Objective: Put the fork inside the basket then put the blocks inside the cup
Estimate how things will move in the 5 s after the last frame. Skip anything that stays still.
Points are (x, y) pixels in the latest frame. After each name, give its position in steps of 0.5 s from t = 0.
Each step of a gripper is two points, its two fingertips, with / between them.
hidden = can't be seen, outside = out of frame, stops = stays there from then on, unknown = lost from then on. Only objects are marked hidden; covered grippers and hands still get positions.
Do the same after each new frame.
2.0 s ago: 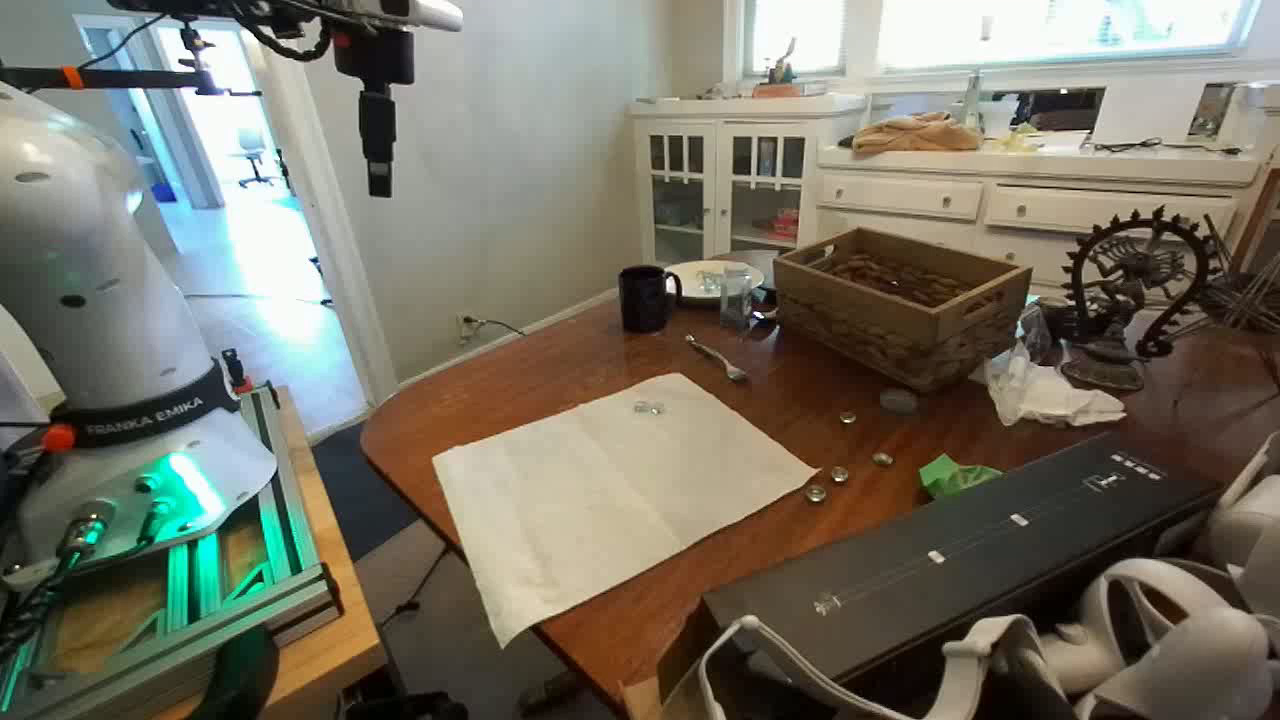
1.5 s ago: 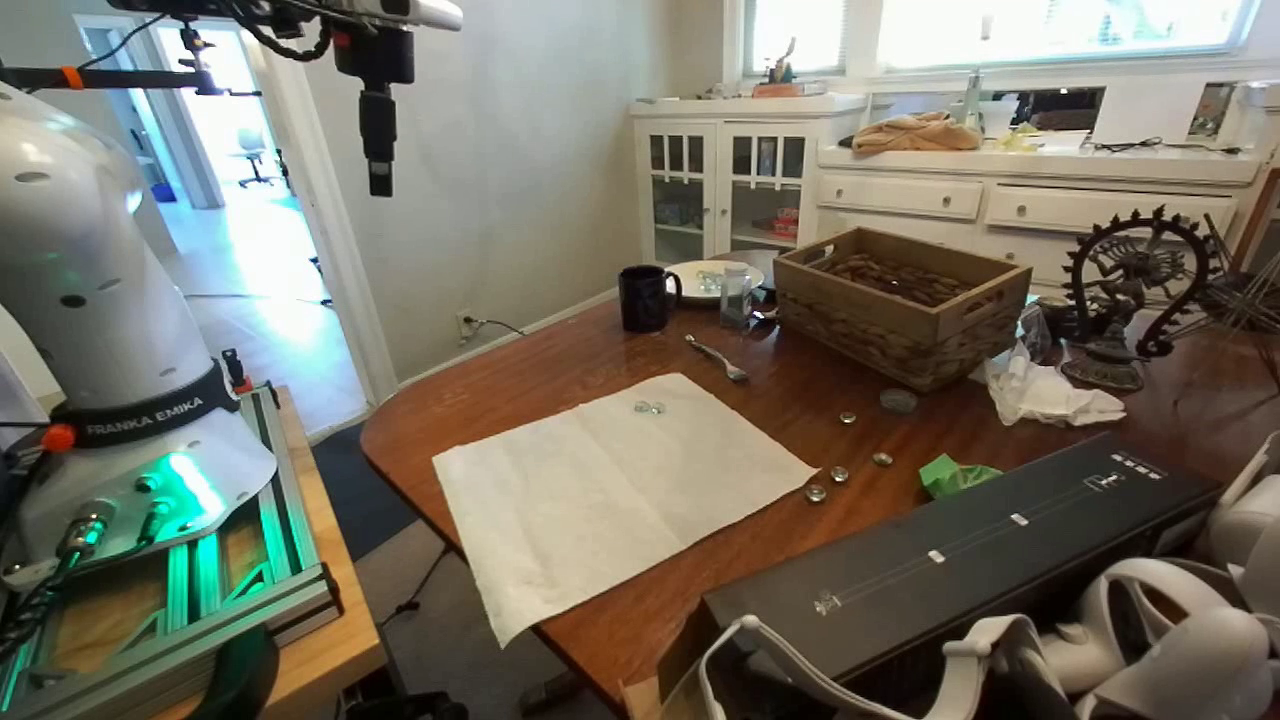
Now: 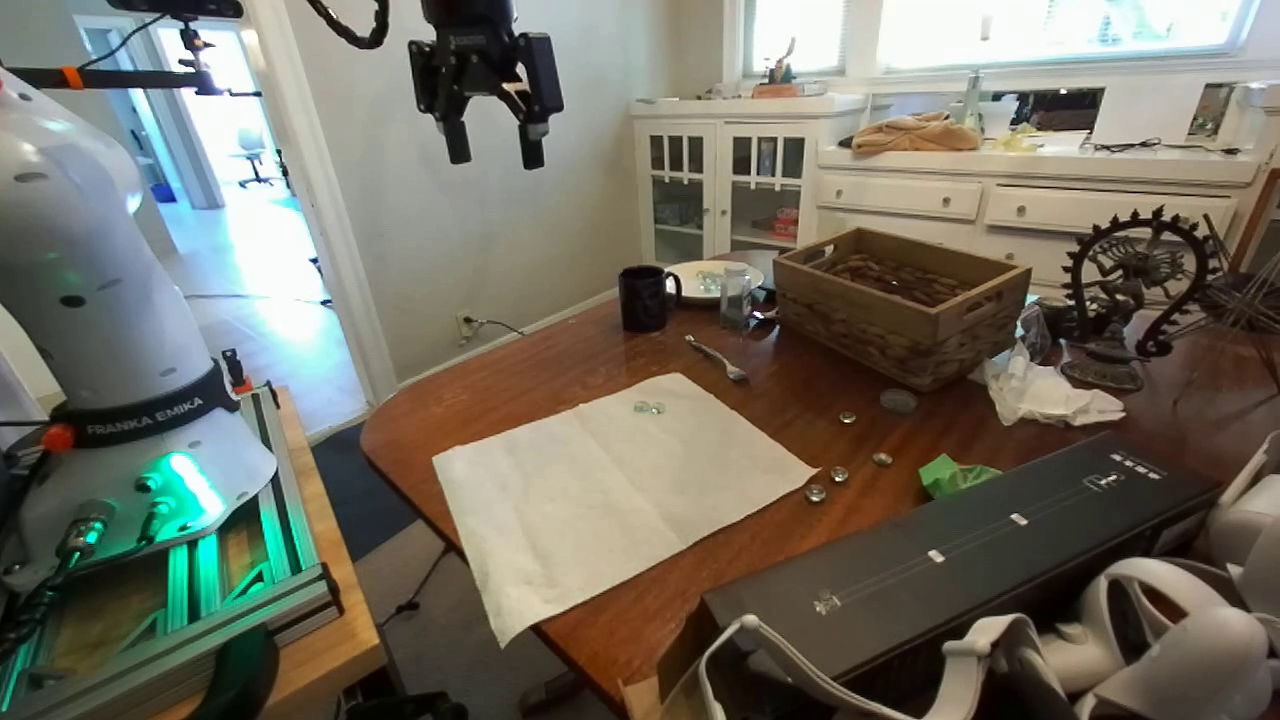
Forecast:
metal fork: (718, 360) (718, 360) (718, 360) (718, 360) (718, 360) (718, 360) (718, 360) (717, 360) (712, 361) (726, 333) (751, 285)
gripper: (533, 169)/(465, 165) (602, 202)/(512, 208) (689, 219)/(605, 224) (746, 272)/(676, 272) (744, 286)/(680, 286) (747, 288)/(683, 292) (734, 317)/(677, 327) (726, 355)/(684, 366) (717, 363)/(705, 367) (728, 343)/(723, 345) (764, 261)/(759, 264)

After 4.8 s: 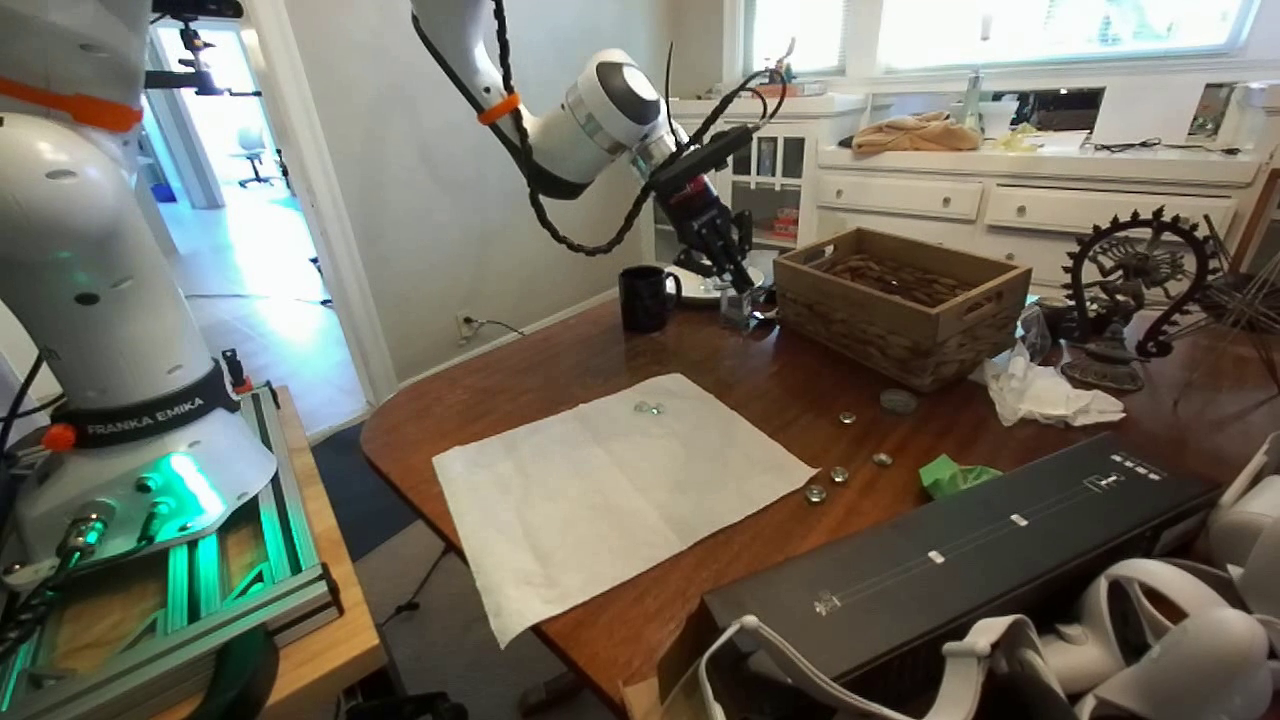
metal fork: (746, 298) (759, 266) (819, 211) (857, 195) (872, 221) (872, 255) (871, 276) stops
gripper: (749, 289)/(744, 292) (768, 259)/(764, 263) (822, 210)/(817, 215) (865, 184)/(860, 189) (876, 225)/(871, 229) (873, 244)/(869, 247) (869, 289)/(864, 292) (905, 258)/(877, 278) (949, 137)/(890, 181) (904, 144)/(836, 178) (848, 288)/(781, 296)

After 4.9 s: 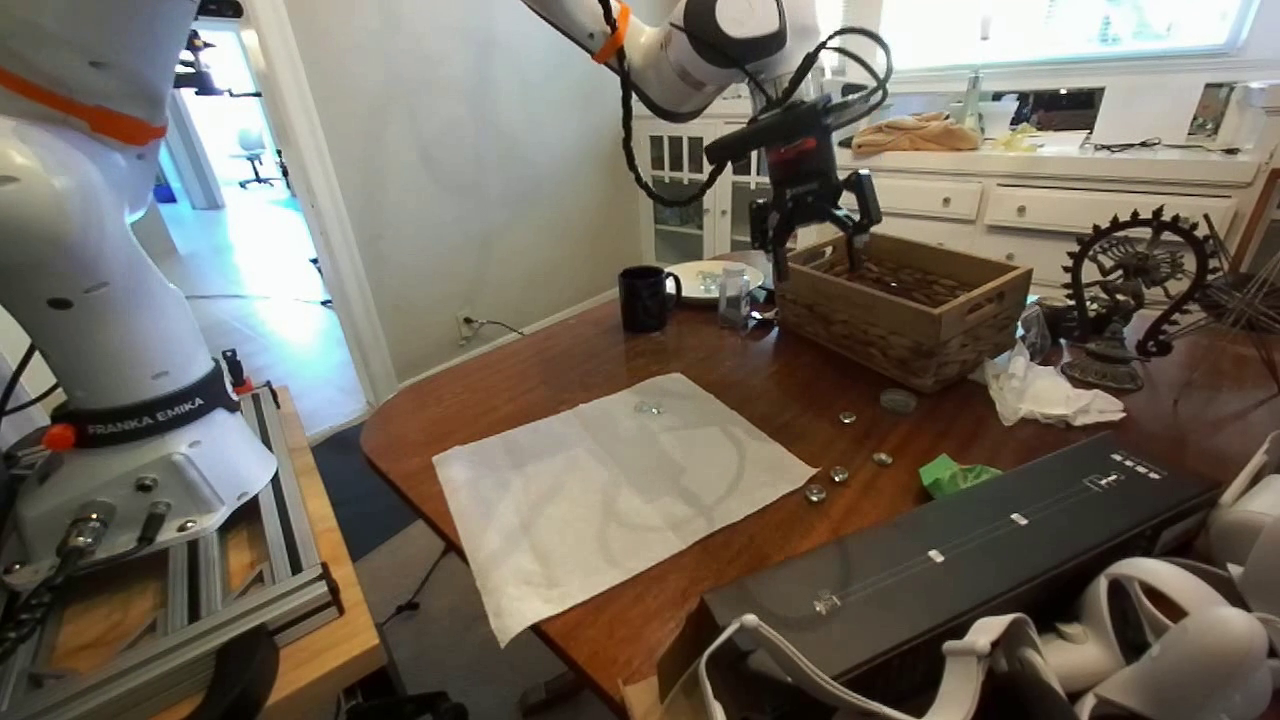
small clear glass block: (848, 418) (848, 418) (848, 418) (848, 418) (848, 418) (848, 418) (848, 418) (848, 418) (848, 418) (846, 416) (837, 349)
gripper: (856, 268)/(788, 280) (840, 299)/(774, 304) (826, 337)/(764, 329) (866, 398)/(799, 374) (883, 400)/(815, 379) (870, 416)/(807, 391) (876, 424)/(818, 400) (878, 427)/(824, 405) (868, 427)/(828, 411) (857, 422)/(843, 416) (863, 366)/(848, 364)

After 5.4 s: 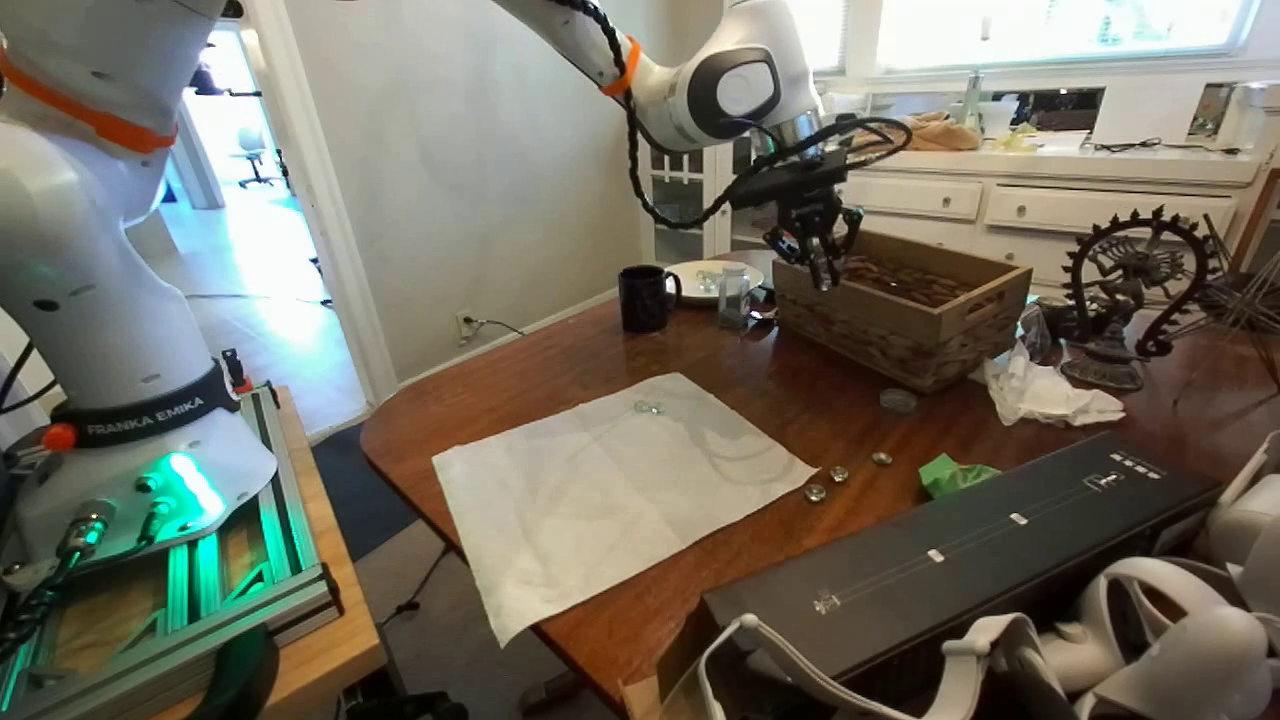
small clear glass block: (828, 282) (785, 224) (765, 235) (748, 252) (732, 266) (732, 271) (732, 316) stops
gripper: (835, 284)/(821, 286) (791, 223)/(779, 229) (765, 202)/(756, 208) (760, 245)/(751, 250) (737, 276)/(731, 280) (734, 282)/(730, 287) (732, 278)/(726, 285) (771, 251)/(750, 269) (851, 221)/(807, 245) (922, 299)/(845, 321) (903, 460)/(807, 461)

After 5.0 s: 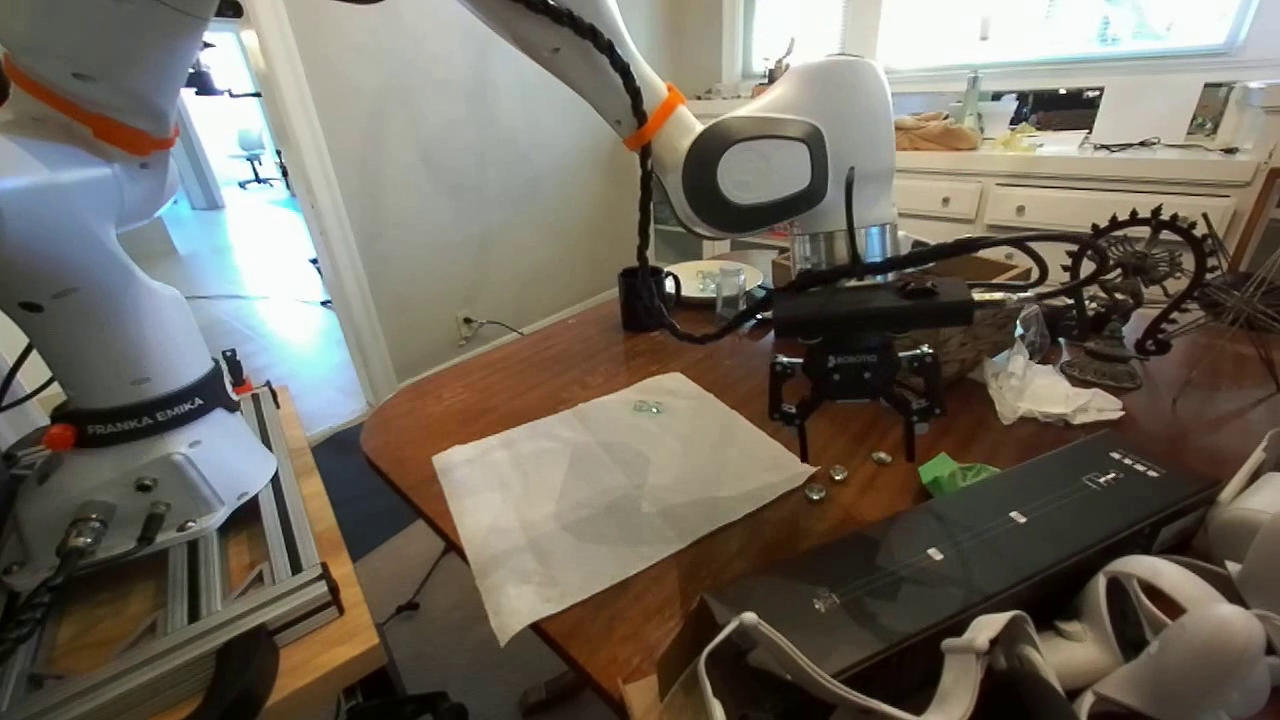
small clear glass block: (840, 474) (840, 474) (840, 474) (840, 474) (840, 473) (841, 471) (842, 470) (844, 470) (857, 466) (868, 376) (864, 276)
gripper: (903, 460)/(807, 461) (892, 437)/(801, 438) (852, 466)/(767, 448) (856, 506)/(782, 483) (854, 495)/(796, 477) (843, 489)/(824, 484) (856, 487)/(822, 477) (869, 483)/(829, 472) (864, 473)/(845, 469) (895, 369)/(876, 373) (872, 275)/(859, 283)

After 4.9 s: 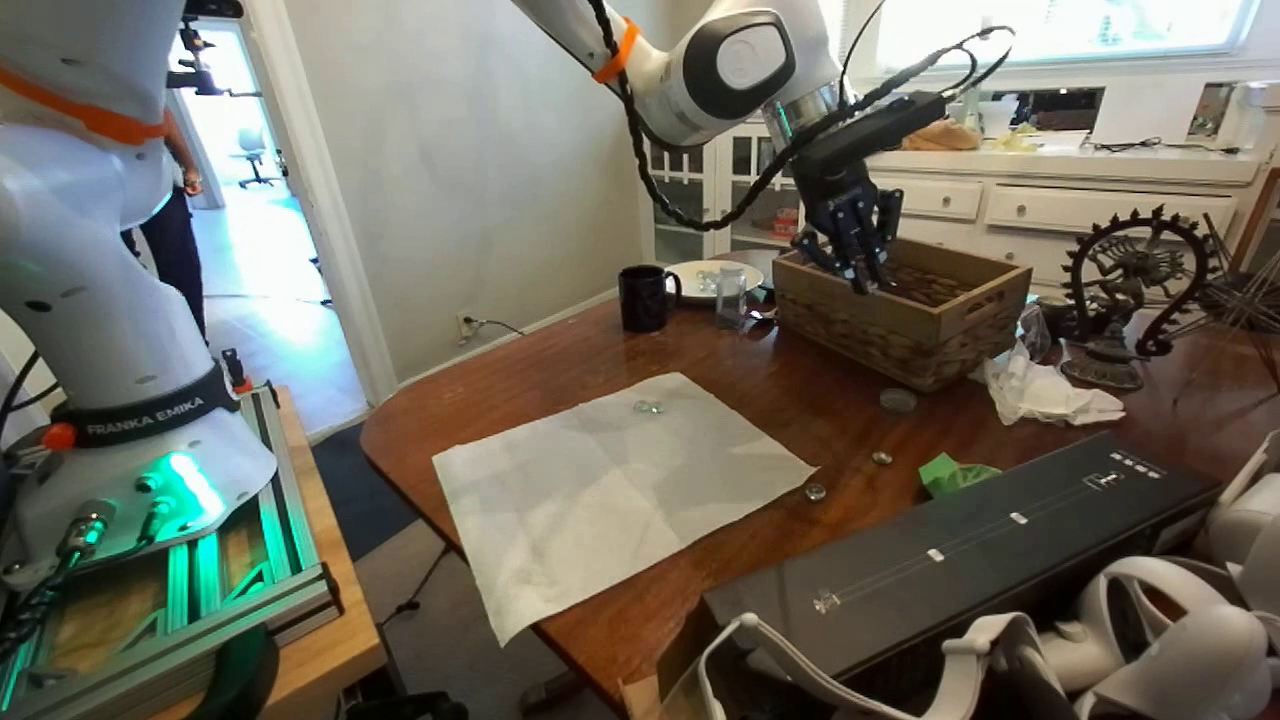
small clear glass block: (870, 284) (822, 230) (770, 226) (737, 258) (728, 277) (729, 301) (730, 312) stops
gripper: (877, 285)/(863, 292) (832, 223)/(824, 231) (775, 224)/(772, 231) (732, 264)/(733, 270) (747, 258)/(756, 274) (844, 186)/(852, 219) (959, 281)/(941, 326) (900, 382)/(847, 413) (875, 426)/(803, 439) (896, 451)/(816, 452) (922, 463)/(846, 460)

